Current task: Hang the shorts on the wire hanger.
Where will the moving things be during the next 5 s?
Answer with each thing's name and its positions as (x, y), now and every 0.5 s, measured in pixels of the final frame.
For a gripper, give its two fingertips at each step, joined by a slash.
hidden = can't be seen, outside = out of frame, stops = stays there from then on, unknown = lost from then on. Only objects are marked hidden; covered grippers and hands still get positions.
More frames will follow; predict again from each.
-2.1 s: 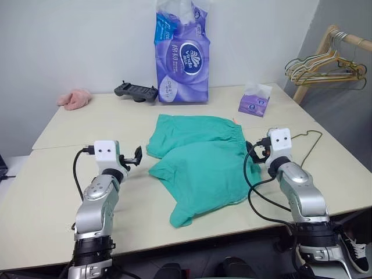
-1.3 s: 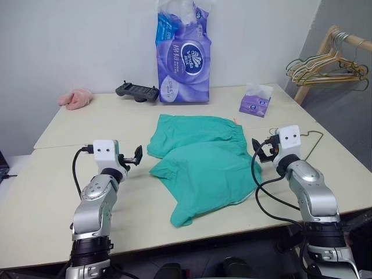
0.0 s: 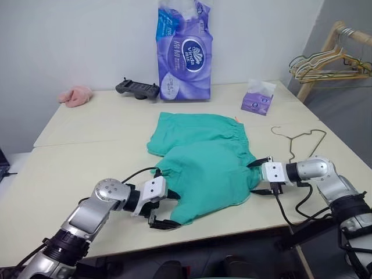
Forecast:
green shorts: (203, 161) (202, 158) (198, 168) (193, 164) (189, 70) (195, 96) (190, 100) (191, 109) (189, 108) (189, 104) (191, 108)
left gripper: (181, 197)/(182, 225) (192, 194)/(194, 215) (168, 203)/(169, 206) (132, 208)/(133, 211) outside (150, 109)/(152, 113) (179, 130)/(191, 138) (165, 125)/(185, 132) (176, 127)/(195, 138) (171, 131)/(189, 140) (172, 135)/(174, 137)
right gripper: (246, 166)/(249, 191) (243, 163)/(244, 181) (246, 175)/(246, 178) (242, 151)/(243, 154) (227, 40)/(229, 43) (215, 95)/(216, 97) (201, 62)/(201, 65) (206, 67)/(206, 70) (197, 63)/(198, 66) (196, 57)/(196, 60) (202, 68)/(203, 71)

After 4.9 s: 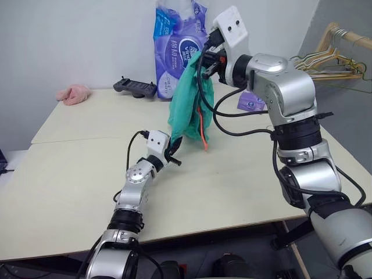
green shorts: (190, 103) (193, 128) (179, 153) (174, 60) (180, 127) (175, 166) (180, 180) (180, 188) (181, 194) (180, 193) (178, 196)
olive wire hanger: (298, 143) (298, 143) (303, 147) (296, 139) (291, 141) (302, 144) (304, 141) (305, 138) (305, 138) (302, 138) (294, 136)
left gripper: (180, 135)/(183, 137) (141, 135)/(142, 138) (134, 134)/(134, 137) (108, 28)/(109, 31) (117, 152)/(117, 154) (112, 225)/(113, 228) (114, 240)/(112, 247) (117, 231)/(110, 253) (142, 193)/(136, 218) (180, 145)/(188, 161) (214, 141)/(222, 160)
right gripper: (198, 56)/(198, 59) (221, 118)/(221, 121) (223, 155)/(223, 159) (206, 43)/(208, 45) (208, 137)/(208, 140) (217, 194)/(217, 198) (230, 214)/(230, 222) (236, 218)/(242, 240) (233, 199)/(239, 231) (239, 164)/(240, 182) (275, 159)/(290, 167)

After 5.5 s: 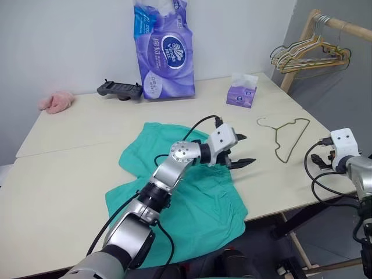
olive wire hanger: (287, 135) (288, 135) (291, 136) (289, 135) (281, 133) (267, 122) (256, 119) (249, 133) stops
left gripper: (247, 137)/(256, 159) (235, 141)/(244, 162) (227, 141)/(237, 161) (223, 141)/(234, 161) (220, 141)/(231, 161) (220, 143)/(230, 162) (222, 142)/(232, 162) (222, 142)/(232, 162) (217, 143)/(227, 162) (211, 144)/(221, 162) (206, 145)/(216, 162)
right gripper: (312, 155)/(340, 152) (294, 155)/(321, 152) (273, 154)/(299, 151) (270, 151)/(288, 150) (280, 148)/(283, 148) (268, 134)/(270, 135) (264, 127)/(265, 132) (279, 135)/(281, 148) (268, 146)/(273, 147) (257, 150)/(268, 149) (246, 155)/(262, 151)

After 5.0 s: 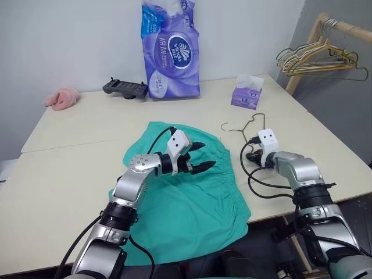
green shorts: (178, 198) (178, 198) (178, 198) (174, 200) stops
olive wire hanger: (252, 134) (260, 140) (270, 147) (274, 146) (264, 141) (258, 141) (261, 130) (282, 123) (292, 137) (300, 146) (291, 148)
left gripper: (206, 145)/(216, 162) (196, 134)/(207, 151) (184, 120)/(195, 137) (179, 109)/(187, 128) (194, 105)/(199, 126) (203, 106)/(207, 129) (205, 110)/(208, 133) (206, 109)/(209, 132) (208, 108)/(211, 130) (210, 106)/(214, 128) (213, 114)/(216, 137)
right gripper: (246, 155)/(262, 151) (266, 158)/(269, 158) (282, 165)/(284, 166) (298, 162)/(299, 163) (291, 156)/(291, 158) (286, 156)/(287, 158) (287, 144)/(288, 146) (291, 133)/(292, 135) (306, 151)/(308, 152) (319, 164)/(322, 163) (310, 169)/(318, 165)

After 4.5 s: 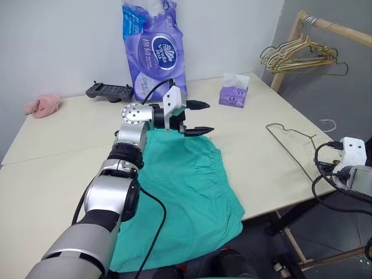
olive wire hanger: (300, 146) (291, 148) (281, 151) (282, 148) (287, 142) (280, 112) (238, 106) (227, 98) (225, 96) (221, 95) (220, 100)
left gripper: (210, 106)/(214, 128) (213, 114)/(216, 137) (216, 122)/(217, 145) (218, 123)/(219, 147) (217, 122)/(219, 145) (204, 110)/(208, 131) (201, 109)/(204, 129) (203, 113)/(206, 134) (201, 119)/(202, 123) (193, 112)/(194, 115) (186, 106)/(186, 109)
right gripper: (319, 164)/(322, 163) (310, 169)/(318, 165) (300, 174)/(314, 166) (300, 168)/(310, 162) (305, 157)/(310, 155) (310, 128)/(311, 126) (276, 103)/(276, 101) (260, 88)/(260, 86) (260, 84)/(260, 81) (257, 103)/(257, 88) (253, 118)/(255, 93)

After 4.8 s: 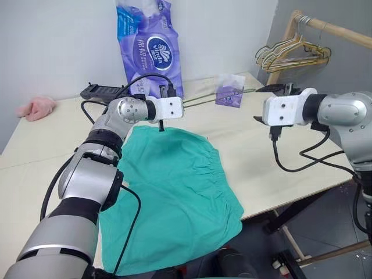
green shorts: (169, 201) (170, 200) (171, 200) (171, 200) (171, 200) (173, 199) (178, 197) (182, 196) stops
olive wire hanger: (219, 95) (221, 108) (222, 115) (222, 116) (228, 118) (276, 132) (290, 177) (286, 194) (294, 195) (283, 196) (268, 183)
left gripper: (183, 104)/(183, 107) (191, 108)/(191, 111) (194, 111)/(194, 114) (195, 111)/(195, 120) (197, 96)/(199, 124) (190, 143)/(194, 170) (188, 165)/(195, 192) (186, 167)/(194, 195) (184, 165)/(193, 192) (182, 161)/(191, 187) (181, 157)/(190, 183)
right gripper: (253, 117)/(255, 91) (253, 119)/(255, 98) (252, 116)/(253, 107) (252, 115)/(253, 112) (263, 124)/(264, 121) (292, 173)/(292, 170) (310, 238)/(310, 235) (310, 258)/(309, 255) (312, 257)/(312, 255) (303, 261)/(303, 258) (282, 239)/(282, 236)

